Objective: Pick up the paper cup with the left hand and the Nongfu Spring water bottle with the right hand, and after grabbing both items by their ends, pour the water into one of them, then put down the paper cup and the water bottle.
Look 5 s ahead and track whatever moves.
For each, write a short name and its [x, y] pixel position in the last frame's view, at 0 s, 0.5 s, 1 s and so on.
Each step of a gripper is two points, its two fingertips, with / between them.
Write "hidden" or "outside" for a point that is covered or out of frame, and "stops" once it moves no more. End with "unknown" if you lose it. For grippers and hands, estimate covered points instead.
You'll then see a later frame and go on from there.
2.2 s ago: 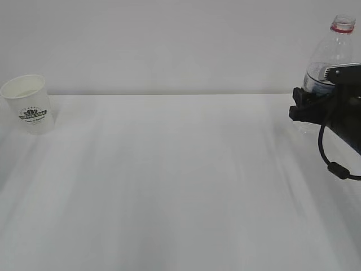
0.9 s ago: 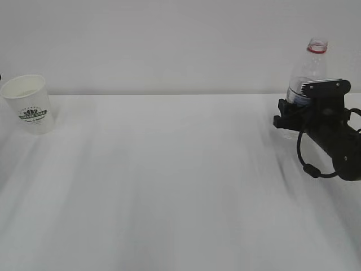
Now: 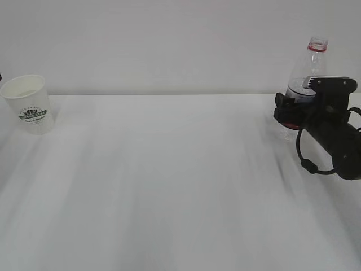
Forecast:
robot's right gripper: [281, 100]/[310, 100] [280, 94]/[310, 93] [289, 68]/[321, 67] [295, 58]/[327, 57] [302, 56]/[335, 55] [307, 62]/[340, 60] [314, 72]/[348, 70] [325, 82]/[360, 79] [341, 73]/outside [358, 61]/outside outside

